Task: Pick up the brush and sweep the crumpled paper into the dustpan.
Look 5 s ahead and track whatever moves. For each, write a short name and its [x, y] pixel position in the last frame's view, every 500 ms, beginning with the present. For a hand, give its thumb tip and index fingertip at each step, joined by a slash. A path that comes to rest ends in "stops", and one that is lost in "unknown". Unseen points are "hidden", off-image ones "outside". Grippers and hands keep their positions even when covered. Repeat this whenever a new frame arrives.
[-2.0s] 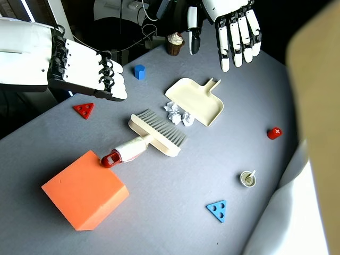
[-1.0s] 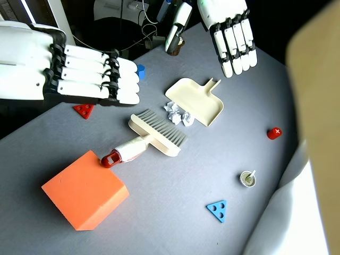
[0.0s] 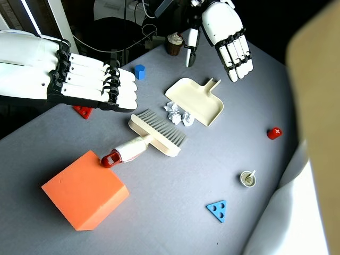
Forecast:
cream dustpan: [195, 101] [195, 101] [195, 101] [195, 101] [196, 101] [196, 100] [196, 101] [196, 100] [201, 106] [198, 106] [199, 104]
left robot hand: [77, 92]/[134, 77] [77, 93]/[133, 79] [76, 95]/[134, 78] [76, 95]/[134, 79] [75, 97]/[134, 81] [73, 105]/[133, 91] [72, 112]/[133, 105] [79, 110]/[140, 92] [76, 117]/[138, 93] [87, 114]/[147, 89] [96, 119]/[154, 89]
right robot hand: [189, 66]/[234, 81] [189, 68]/[222, 87] [197, 72]/[219, 90] [199, 78]/[219, 95] [203, 84]/[221, 97] [206, 84]/[219, 93] [209, 85]/[219, 92] [209, 85]/[219, 92] [216, 88]/[226, 96] [212, 88]/[222, 96] [213, 85]/[224, 93]

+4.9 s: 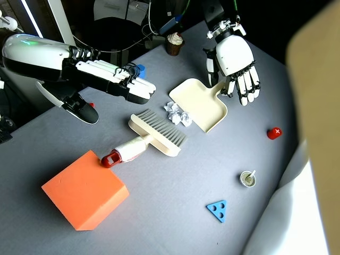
cream brush with red handle tip: [149, 136] [149, 136] [149, 136] [149, 136] [149, 136] [149, 136] [145, 137] [137, 137] [131, 129] [126, 117] [122, 104]
large orange block: [86, 191] [86, 191] [86, 191] [86, 191] [86, 191] [86, 191] [84, 192] [81, 196] [81, 197] [82, 196] [84, 196]
left robot hand: [95, 120]/[155, 87] [99, 117]/[152, 96] [104, 123]/[154, 108] [112, 134]/[160, 122] [121, 144]/[167, 136] [124, 151]/[173, 145] [120, 156]/[168, 151] [113, 161]/[151, 155] [111, 157]/[144, 148] [114, 146]/[145, 133] [116, 135]/[145, 118]

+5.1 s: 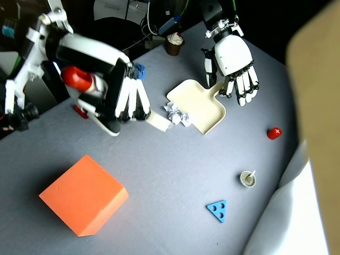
cream brush with red handle tip: [121, 102] [119, 116] [117, 131] [117, 140] [130, 129] [144, 123] [161, 122] [176, 113] [184, 99] [174, 114] [181, 106]
cream dustpan: [197, 105] [197, 105] [196, 105] [196, 105] [196, 105] [195, 105] [195, 105] [195, 105] [191, 109] [189, 111] [189, 111]
left robot hand: [116, 132]/[145, 115] [114, 147]/[144, 132] [112, 163]/[143, 148] [113, 173]/[144, 159] [127, 162]/[155, 147] [141, 155]/[166, 139] [157, 151]/[177, 138] [175, 139]/[192, 127] [184, 125]/[202, 113] [177, 141]/[197, 126] [183, 133]/[201, 119]
right robot hand: [211, 87]/[222, 94] [211, 87]/[221, 94] [211, 87]/[221, 94] [210, 87]/[220, 94] [210, 87]/[220, 94] [210, 87]/[220, 94] [209, 87]/[219, 94] [209, 87]/[219, 94] [207, 89]/[217, 97] [204, 91]/[214, 99] [204, 91]/[214, 99]

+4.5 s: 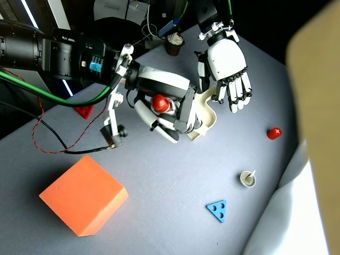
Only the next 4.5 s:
cream brush with red handle tip: [174, 114] [181, 106] [189, 99] [187, 94] [172, 92] [113, 122] [100, 112] [100, 124] [104, 127] [108, 131]
left robot hand: [177, 141]/[197, 126] [183, 133]/[201, 119] [189, 125]/[206, 112] [188, 120]/[207, 105] [174, 123]/[195, 106] [114, 154]/[139, 135] [97, 143]/[122, 127] [96, 152]/[120, 136] [99, 131]/[137, 120] [103, 110]/[155, 104]
right robot hand: [204, 91]/[214, 99] [204, 91]/[214, 99] [205, 91]/[215, 98] [205, 91]/[215, 98] [205, 91]/[215, 98] [206, 90]/[216, 98] [205, 90]/[216, 98] [200, 90]/[224, 112] [203, 86]/[229, 107] [206, 81]/[234, 101]

